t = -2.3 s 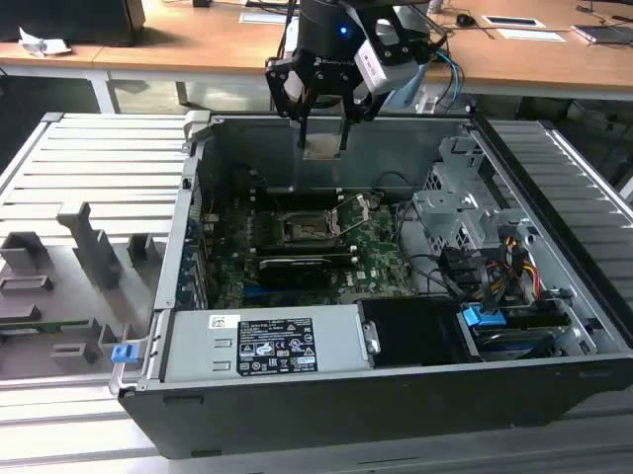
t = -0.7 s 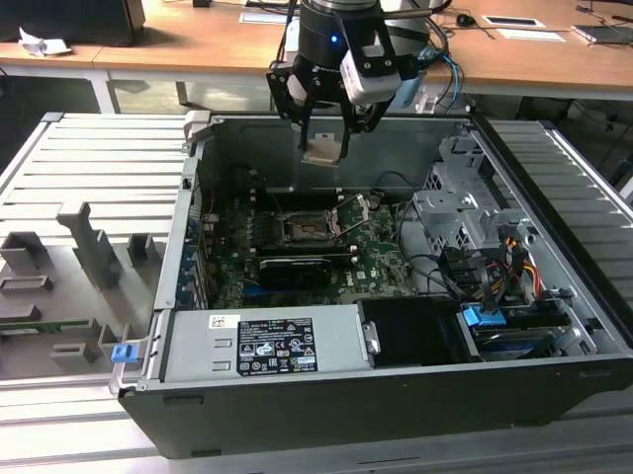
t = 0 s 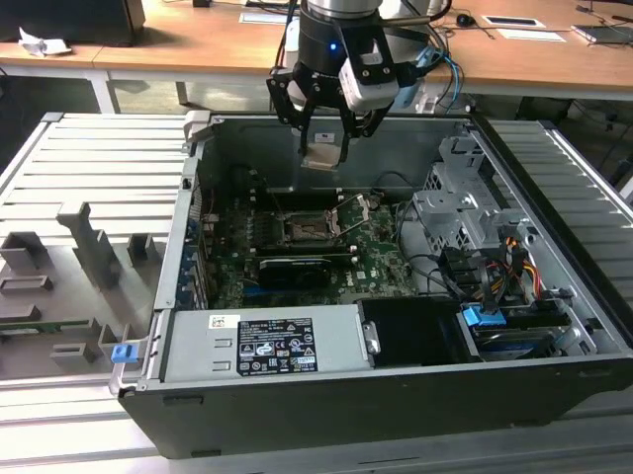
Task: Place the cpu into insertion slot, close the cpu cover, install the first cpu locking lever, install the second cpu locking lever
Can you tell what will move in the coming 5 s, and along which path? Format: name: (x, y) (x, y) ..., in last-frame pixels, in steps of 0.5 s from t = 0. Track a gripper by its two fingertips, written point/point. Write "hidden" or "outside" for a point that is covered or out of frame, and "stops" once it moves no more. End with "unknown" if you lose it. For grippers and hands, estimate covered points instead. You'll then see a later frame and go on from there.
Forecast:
square silver CPU chip: (322, 157) (322, 158) (322, 160) (321, 161) (321, 162) (321, 163) (321, 164) (321, 166) (321, 169) stops
gripper: (340, 162)/(306, 156) (340, 163)/(306, 158) (339, 164)/(306, 159) (339, 166)/(306, 161) (339, 168)/(306, 162) (339, 169)/(306, 163) (339, 170)/(306, 164) (339, 172)/(306, 166) stops

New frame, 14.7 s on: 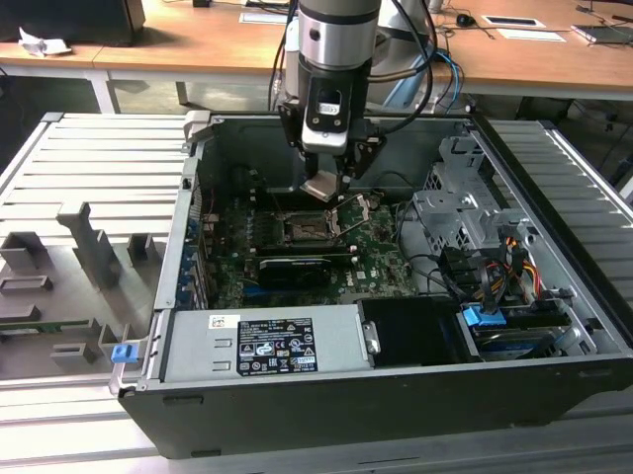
gripper: (339, 195)/(313, 181) (339, 196)/(314, 181) (339, 197)/(314, 182) (339, 198)/(315, 183) (339, 200)/(315, 185) (338, 203)/(317, 186) (338, 206)/(319, 187) stops

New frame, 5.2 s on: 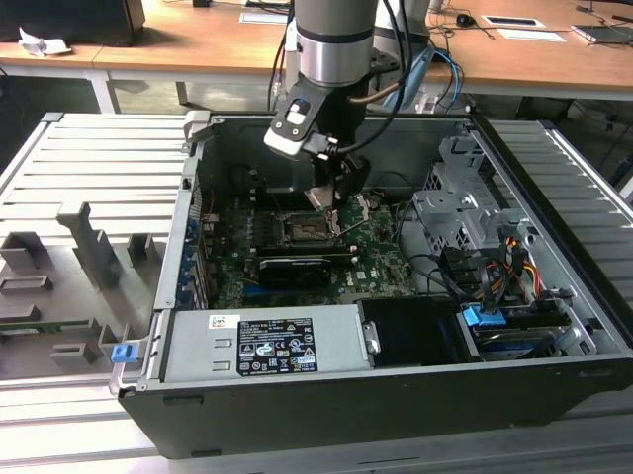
square silver CPU chip: (324, 197) (324, 198) (325, 199) (325, 199) (325, 200) (325, 200) (325, 202) (325, 204) (325, 207) (325, 209) (323, 212)
gripper: (337, 210)/(323, 190) (336, 212)/(324, 191) (336, 213)/(326, 192) (335, 214)/(326, 193) (335, 215)/(327, 194) (334, 216)/(328, 194) (334, 218)/(328, 196) (335, 220)/(329, 198) (335, 222)/(329, 200) (334, 225)/(328, 203) (331, 227)/(325, 206)

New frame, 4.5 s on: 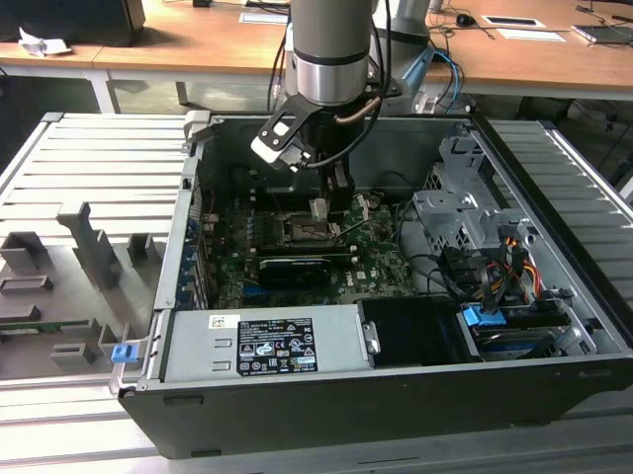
square silver CPU chip: (325, 209) (323, 212) (319, 214) (315, 215) (314, 216) (314, 217) (314, 215) (310, 216) (304, 219) stops
gripper: (334, 225)/(328, 203) (331, 227)/(325, 206) (328, 230)/(322, 208) (323, 230)/(317, 208) (321, 230)/(315, 209) (319, 231)/(314, 210) (319, 227)/(314, 207) (316, 230)/(311, 209) (308, 233)/(304, 212) stops

